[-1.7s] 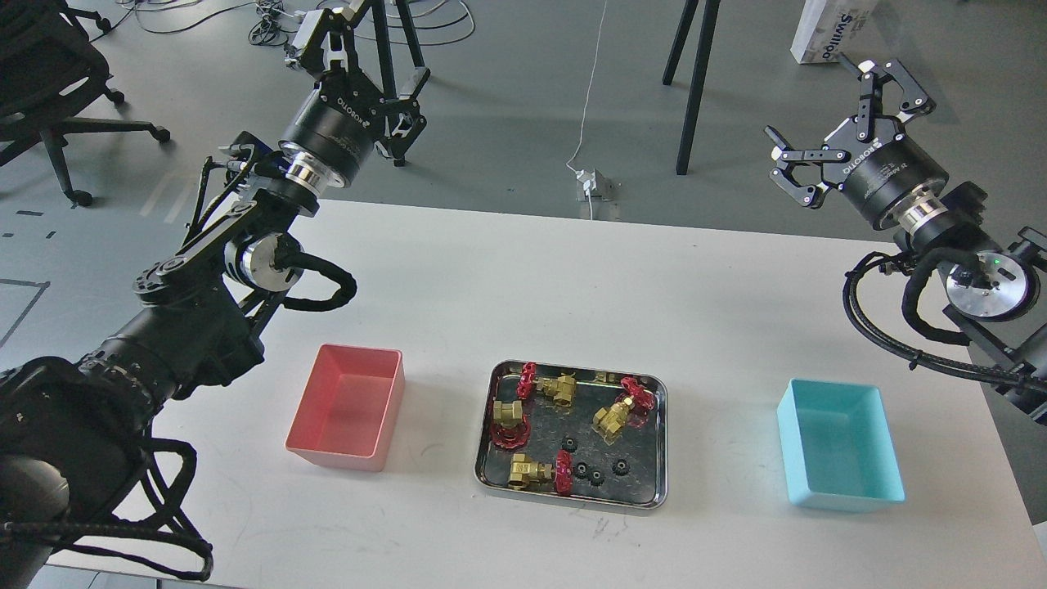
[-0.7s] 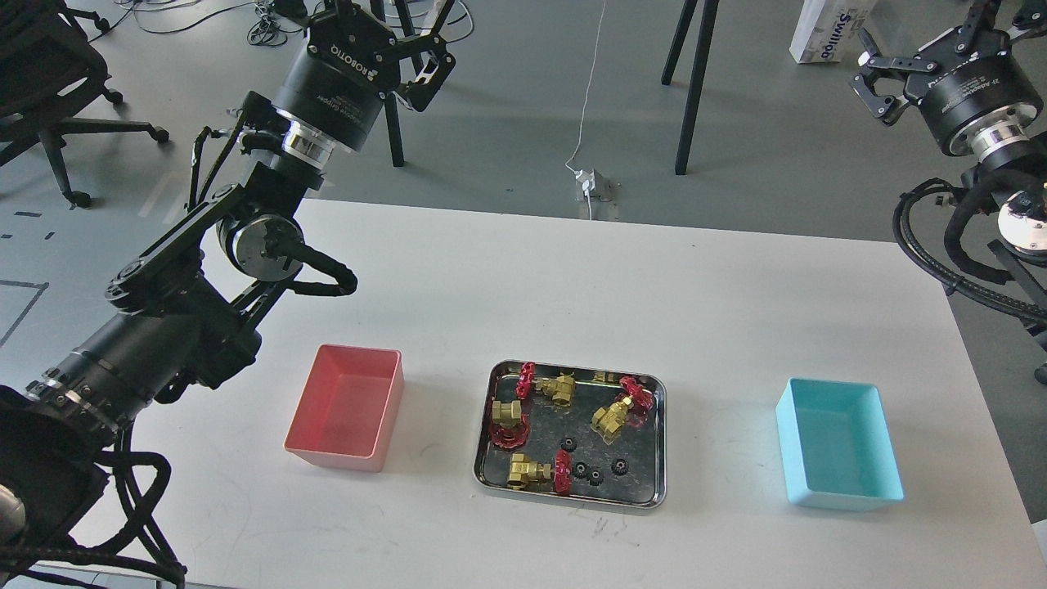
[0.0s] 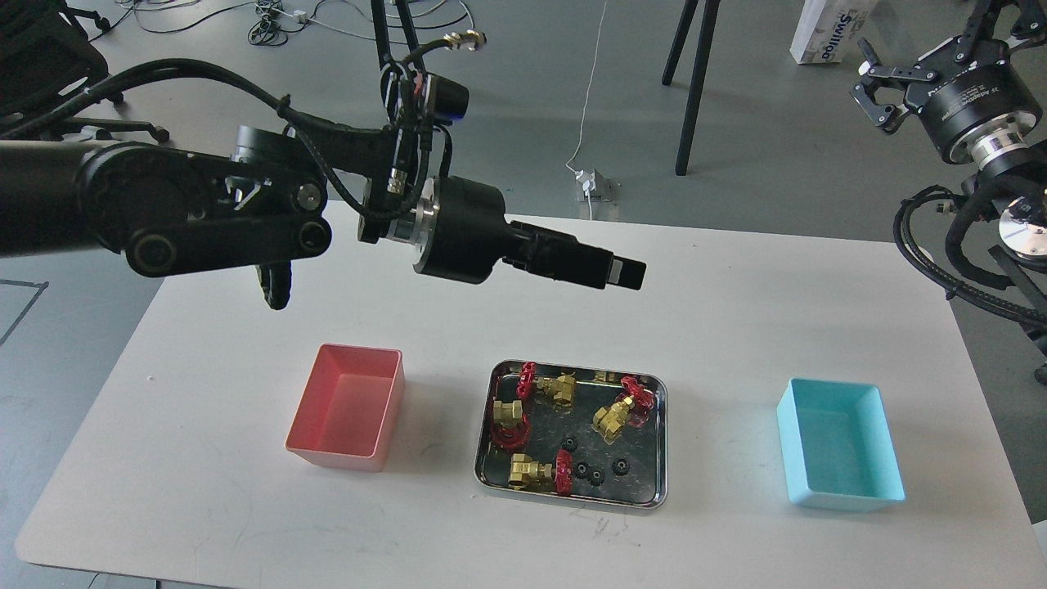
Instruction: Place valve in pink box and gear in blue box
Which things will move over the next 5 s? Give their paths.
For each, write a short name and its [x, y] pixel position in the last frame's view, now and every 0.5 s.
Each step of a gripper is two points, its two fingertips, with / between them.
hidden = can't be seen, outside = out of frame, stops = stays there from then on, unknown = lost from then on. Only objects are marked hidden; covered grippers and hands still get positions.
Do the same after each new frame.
brass valve with red handwheel: [509, 424] [509, 424] [509, 424] [509, 424] [510, 422] [504, 403] [448, 368] [392, 355] [357, 385] [346, 392] [354, 405]
robot's left gripper: [632, 297]/[586, 272] [564, 412]/[550, 350] [531, 428]/[516, 373] [521, 424]/[508, 382] [514, 413]/[510, 396] [505, 389]/[502, 379] [474, 356]/[470, 347] [382, 342]/[376, 332] [347, 357]/[341, 348] [344, 382]/[339, 373] [352, 394]/[340, 375]
robot's right gripper: outside/[878, 35] outside/[892, 50] outside outside/[855, 23] outside/[854, 37] outside/[855, 53] outside outside outside/[830, 15] outside/[827, 34] outside/[830, 42]

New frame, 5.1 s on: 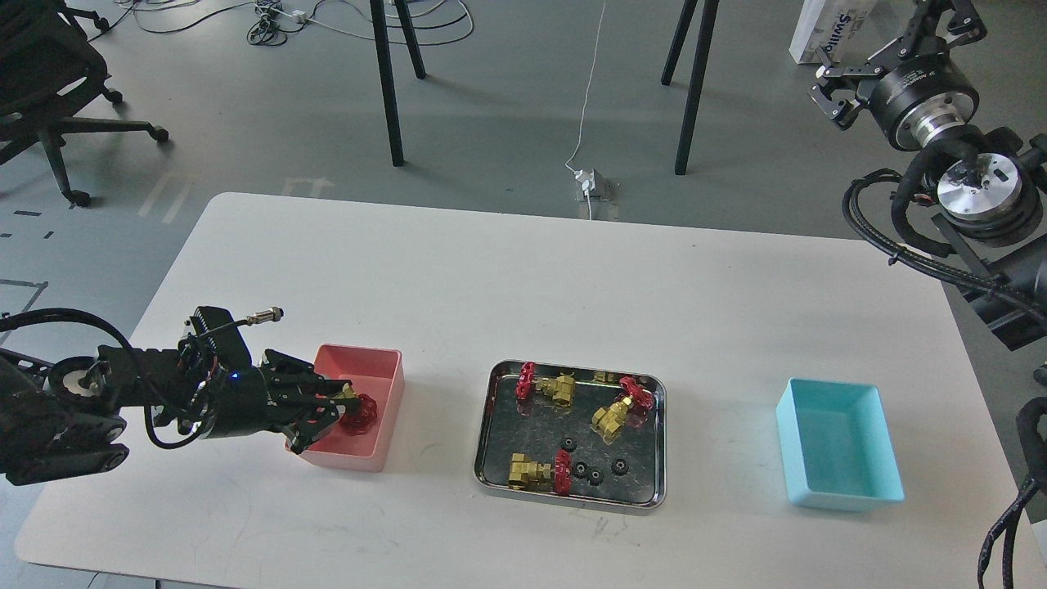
robot's left gripper: [352, 397]/[338, 375] [370, 346]/[344, 315] [387, 209]/[357, 217] outside/[449, 61] [416, 15]/[483, 93] [432, 28]/[498, 103] [426, 31]/[491, 106] [422, 37]/[486, 111] [420, 40]/[484, 113] stops
robot's right gripper: outside/[831, 44] outside/[830, 43] outside/[742, 75] [597, 318]/[653, 317] [669, 441]/[691, 410] [628, 461]/[646, 430] [613, 471]/[630, 439] [616, 479]/[633, 448] [617, 471]/[634, 442] [617, 468]/[629, 449] [620, 466]/[629, 453]

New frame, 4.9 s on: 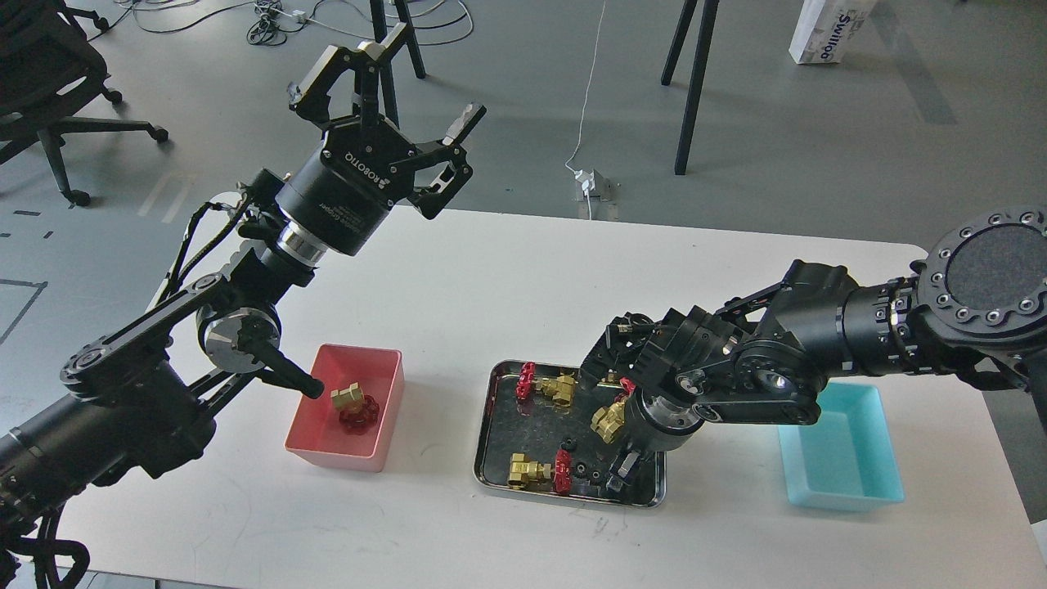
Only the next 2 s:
robot's left gripper: [419, 45]/[483, 117] [419, 46]/[483, 119] [422, 46]/[487, 118] [442, 53]/[506, 124] [465, 56]/[530, 128]
robot's right gripper: [620, 467]/[630, 452] [616, 463]/[622, 454] [617, 421]/[625, 414] [831, 374]/[841, 373] [846, 404]/[911, 405]

